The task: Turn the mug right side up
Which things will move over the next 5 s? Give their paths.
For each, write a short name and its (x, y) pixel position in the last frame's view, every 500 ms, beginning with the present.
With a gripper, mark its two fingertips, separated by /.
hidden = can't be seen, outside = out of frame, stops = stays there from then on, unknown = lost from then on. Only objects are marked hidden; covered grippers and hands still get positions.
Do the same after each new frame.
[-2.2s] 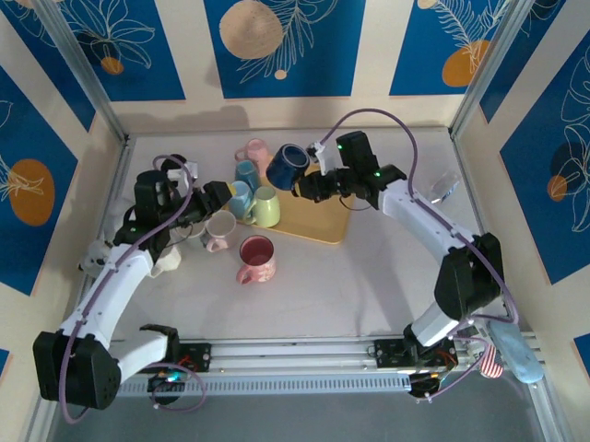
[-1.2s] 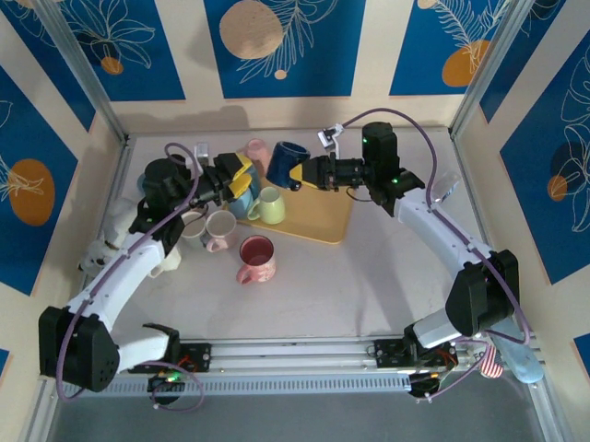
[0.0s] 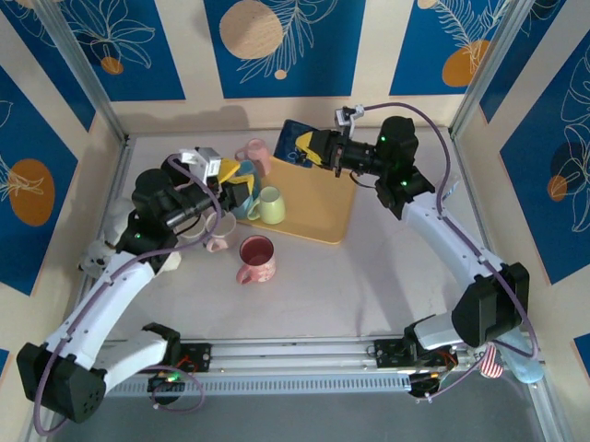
dark blue mug: (296, 144) (297, 145) (294, 147) (294, 145) (293, 144) (284, 150) (277, 186) (289, 232) (302, 244) (302, 248) (292, 255)
robot's left gripper: (240, 165)/(253, 177) (263, 153)/(278, 172) (269, 143)/(283, 157) (276, 144)/(284, 150) (279, 147)/(280, 147) (268, 147)/(269, 148) (249, 185)/(250, 186) (276, 237)/(277, 238) (287, 246)/(288, 246) (288, 249)/(289, 249) (276, 259)/(277, 259)
robot's right gripper: (298, 142)/(298, 143) (302, 141)/(302, 142) (299, 143)/(299, 145) (300, 141)/(300, 142) (305, 133)/(303, 148) (334, 146)/(338, 166) (359, 171)/(373, 185) (360, 185)/(375, 196) (363, 188)/(377, 199) stops

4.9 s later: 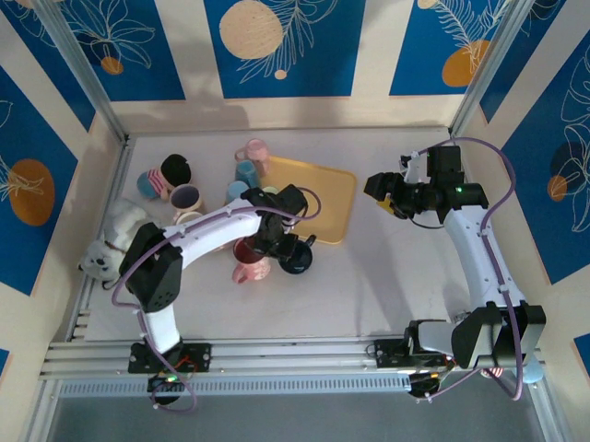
dark blue mug: (296, 255) (275, 256) (268, 262) stops
light green mug: (269, 205) (269, 205) (269, 205) (269, 205) (269, 205) (269, 205) (272, 206) (286, 208) (291, 209) stops
pink patterned mug: (251, 260) (232, 256) (227, 258) (224, 258) stops
robot's left gripper: (280, 256)/(281, 257) (259, 258)/(260, 258) (252, 263)/(253, 263) (248, 262)/(259, 264) (237, 216)/(255, 218) (243, 191)/(254, 203) (253, 193)/(261, 206) (274, 200)/(281, 211) (277, 201)/(284, 210) (277, 211)/(283, 217) (280, 216)/(284, 221)
robot's right gripper: (364, 190)/(378, 201) (364, 189)/(377, 200) (361, 192)/(374, 202) (360, 192)/(374, 203) (350, 197)/(365, 204) (345, 194)/(359, 200) stops

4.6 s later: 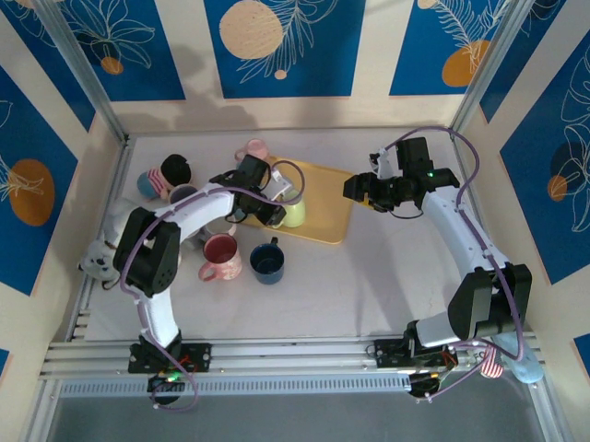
light green mug: (291, 209) (292, 208) (292, 207) (294, 180) (289, 156) (279, 139) (269, 121) (267, 118) (267, 118) (267, 120) (293, 121)
robot's left gripper: (277, 212)/(283, 217) (280, 216)/(284, 221) (282, 216)/(284, 218) (284, 197)/(286, 199) (266, 163)/(268, 164) (265, 143)/(267, 144) (265, 137)/(266, 138) (266, 138)/(267, 139) (265, 137)/(267, 138) (266, 141)/(267, 141) (260, 148)/(270, 154)
robot's right gripper: (342, 194)/(356, 200) (342, 194)/(357, 200) (345, 191)/(359, 197) (345, 193)/(358, 199) (340, 183)/(346, 188) (310, 176)/(312, 183) (288, 155)/(287, 164) (278, 144)/(275, 151) (273, 138)/(271, 143) (275, 142)/(274, 143) (298, 143)/(299, 143)

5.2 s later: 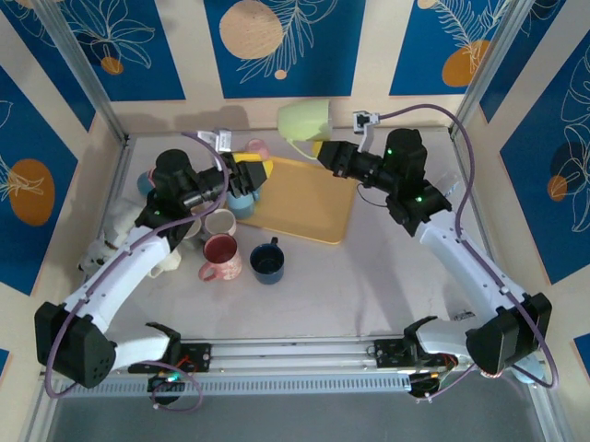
light green mug: (305, 123) (347, 141) (364, 151) (377, 159) stops
robot's left gripper: (260, 156)/(271, 162) (255, 168)/(270, 175) (248, 177)/(266, 182) (249, 184)/(267, 188) (249, 182)/(268, 187) (235, 188)/(256, 191) (232, 193)/(250, 190) (249, 191)/(263, 186) (235, 169)/(257, 164) (235, 169)/(257, 166) (251, 171)/(269, 169)
robot's right gripper: (314, 145)/(316, 146) (354, 159)/(358, 159) (383, 175)/(386, 175) (383, 168)/(387, 167) (379, 168)/(388, 165) (375, 157)/(393, 154) (349, 166)/(366, 166) (338, 172)/(353, 173) (341, 173)/(356, 175) stops

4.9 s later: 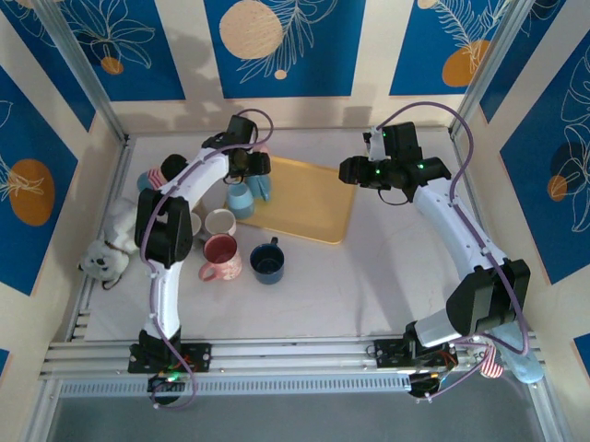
teal mug with red flower: (258, 180) (266, 183) (274, 185) (275, 185) (275, 185) (275, 185) (275, 185) (275, 184) (279, 170) (284, 156) (283, 130)
robot's left gripper: (246, 171)/(265, 169) (264, 172)/(282, 172) (254, 170)/(272, 165) (272, 193)/(285, 190) (273, 196)/(285, 193) (274, 195)/(285, 193) (274, 191)/(282, 189) (274, 195)/(280, 194) (273, 194)/(278, 194) (280, 175)/(284, 174) (280, 142)/(283, 141)
robot's right gripper: (342, 172)/(358, 175) (344, 172)/(359, 174) (346, 176)/(362, 178) (347, 179)/(362, 182) (349, 179)/(364, 182) (351, 179)/(366, 182) (351, 178)/(366, 182) (353, 178)/(368, 181) (353, 178)/(368, 181) (349, 178)/(363, 182) (337, 172)/(345, 177)

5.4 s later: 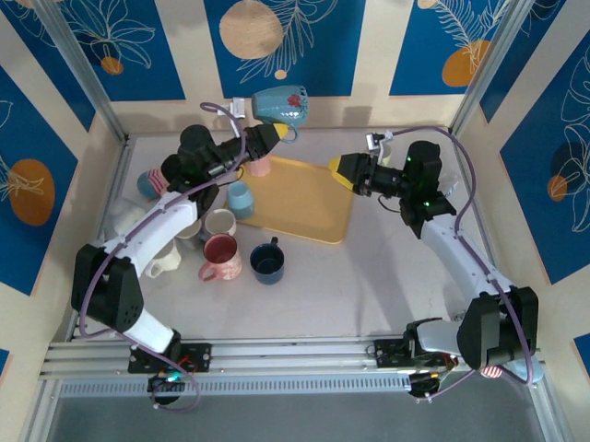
teal mug with red flower: (281, 108) (283, 114) (283, 115) (282, 118) (280, 120) (281, 122) (291, 122) (319, 130) (342, 147) (357, 165) (371, 184)
robot's left gripper: (284, 128)/(285, 127) (285, 134)/(286, 133) (286, 135)/(286, 134) (286, 136)/(287, 135) (285, 137)/(286, 136) (283, 147)/(287, 144) (266, 162)/(279, 157) (239, 176)/(260, 175) (236, 184)/(258, 186) (241, 189)/(263, 190) (236, 191)/(261, 191)
robot's right gripper: (328, 164)/(331, 171) (306, 155)/(307, 161) (292, 149)/(293, 155) (291, 142)/(291, 146) (287, 137)/(287, 140) (288, 142)/(288, 144) (294, 144)/(294, 146) (327, 145)/(328, 146) (375, 179)/(379, 180) (383, 199)/(387, 199) (380, 199)/(384, 199)

